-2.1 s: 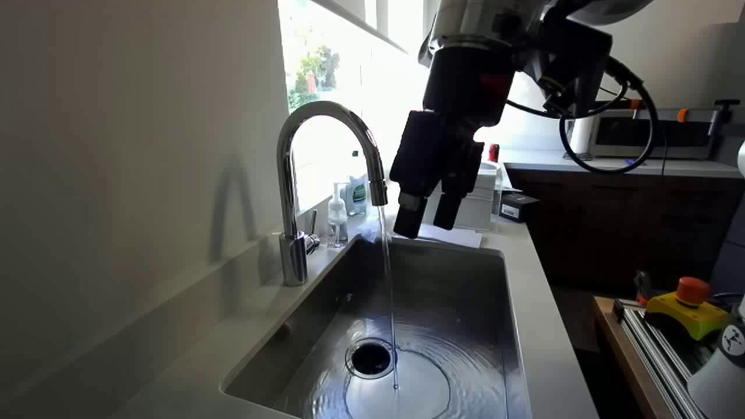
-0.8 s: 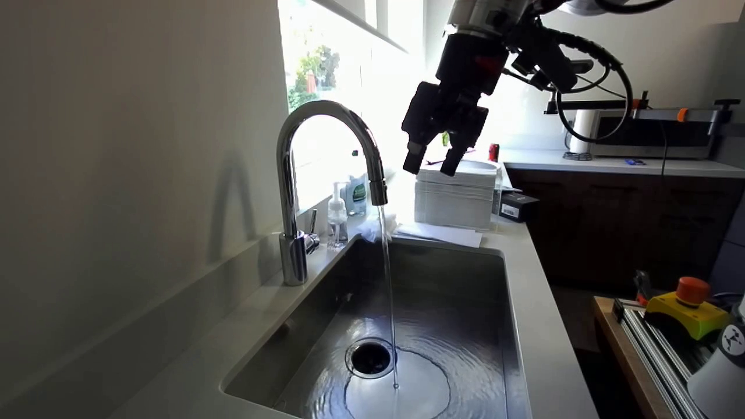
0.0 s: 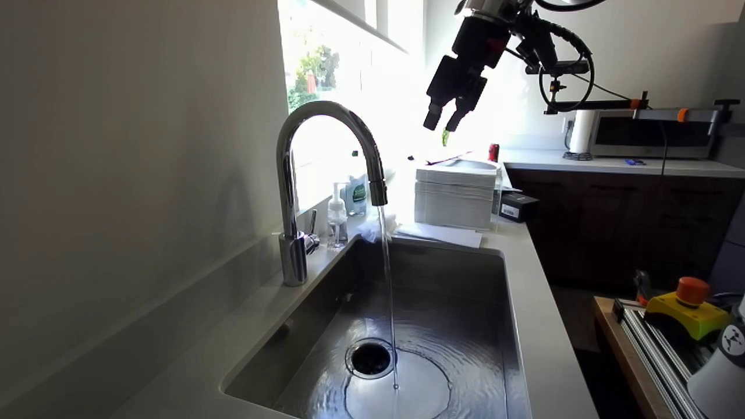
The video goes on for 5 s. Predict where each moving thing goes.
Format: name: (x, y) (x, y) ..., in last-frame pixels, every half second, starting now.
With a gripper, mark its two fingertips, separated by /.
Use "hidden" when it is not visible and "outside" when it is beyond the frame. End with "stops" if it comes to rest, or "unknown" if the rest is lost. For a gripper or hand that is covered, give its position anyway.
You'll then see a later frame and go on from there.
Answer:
gripper: (449, 132)/(429, 131) (449, 130)/(429, 128) (449, 122)/(436, 123) (418, 140)/(411, 145) (410, 145)/(402, 150) (395, 165)/(385, 171) (374, 175)/(366, 181) (361, 176)/(353, 183) (350, 182)/(342, 188) (341, 185)/(336, 189) (339, 186)/(336, 188)

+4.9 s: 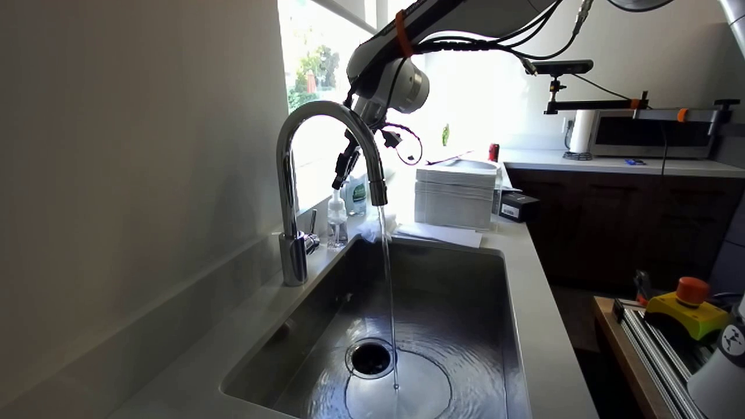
clear soap pump bottle: (338, 218) (335, 206) (323, 171) (304, 166) (285, 166) (265, 167) (249, 169) (240, 179) (234, 192) (228, 205) (218, 220)
gripper: (339, 186)/(337, 189) (338, 176)/(335, 178) (326, 134)/(322, 136) (305, 117)/(301, 118) (289, 117)/(284, 118) (266, 121)/(261, 123) (245, 119)/(240, 120) (225, 123)/(219, 125) (220, 131)/(212, 133) (215, 142)/(205, 146) (196, 147)/(182, 151)

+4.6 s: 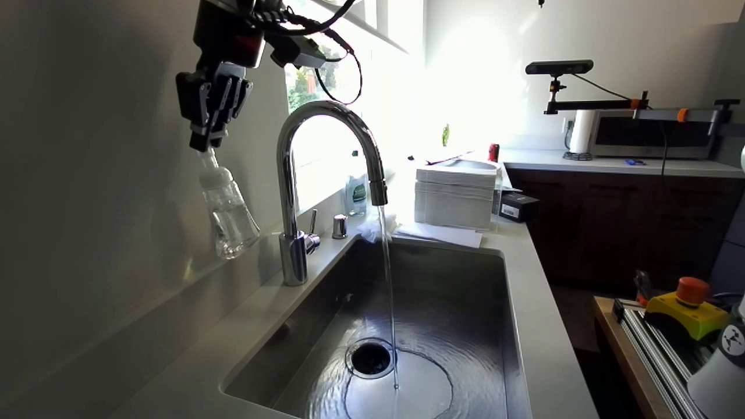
clear soap pump bottle: (227, 207) (216, 224) (206, 240) (195, 270) (184, 299) (189, 308) (193, 312) (196, 316) stops
gripper: (212, 144)/(201, 148) (193, 149)/(178, 153) (186, 167)/(170, 172) (186, 199)/(170, 204) (176, 229)/(162, 235) (183, 242)/(172, 249) (191, 251)/(181, 259) (193, 253)/(181, 264) (198, 237)/(170, 261) (193, 224)/(158, 245) (184, 197)/(132, 210)

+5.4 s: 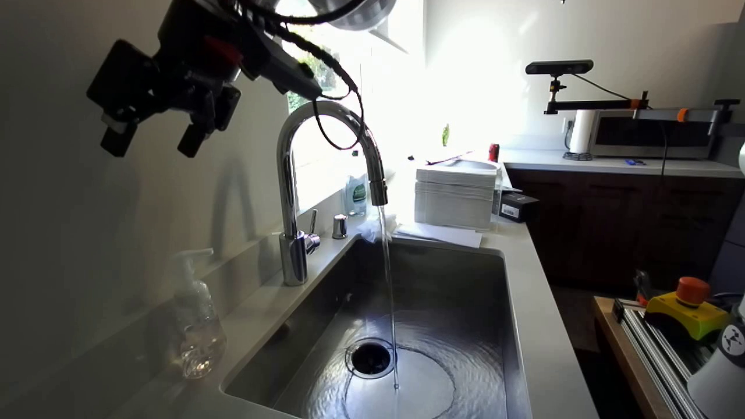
gripper: (183, 153)/(117, 153) (228, 71)/(160, 54) (290, 16)/outside (297, 19)/outside (345, 32)/(304, 12) (371, 66)/(348, 53) (401, 88)/(393, 85) (392, 105)/(383, 113) (382, 115)/(370, 125) (384, 126)/(369, 135) (386, 132)/(367, 140)

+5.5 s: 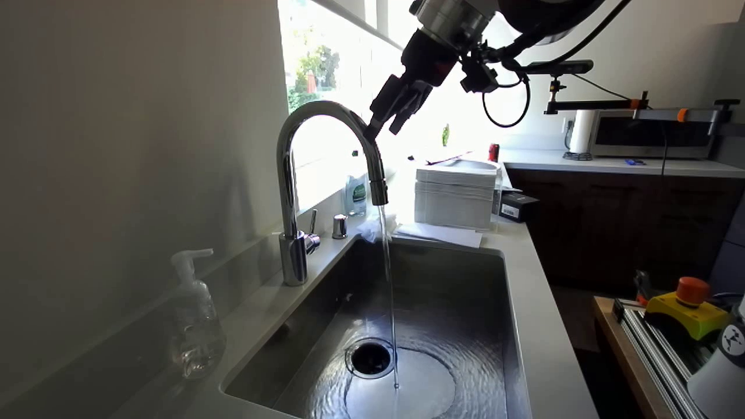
gripper: (390, 133)/(369, 140) (398, 123)/(376, 128) (384, 122)/(362, 121) (397, 134)/(375, 137) (402, 137)/(382, 144) (403, 138)/(384, 146) (399, 149)/(381, 158) (393, 160)/(374, 171) (396, 159)/(379, 172) (403, 156)/(387, 168) (407, 155)/(394, 169)

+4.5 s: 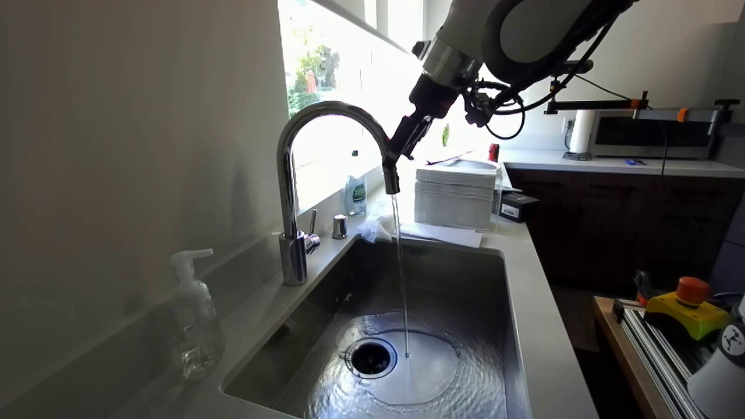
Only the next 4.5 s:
gripper: (403, 156)/(388, 168) (408, 155)/(395, 169) (418, 148)/(406, 162) (421, 143)/(408, 158) (409, 139)/(400, 154) (404, 146)/(397, 161) (398, 153)/(392, 170) (396, 159)/(391, 176) (399, 156)/(392, 172) (401, 153)/(394, 169)

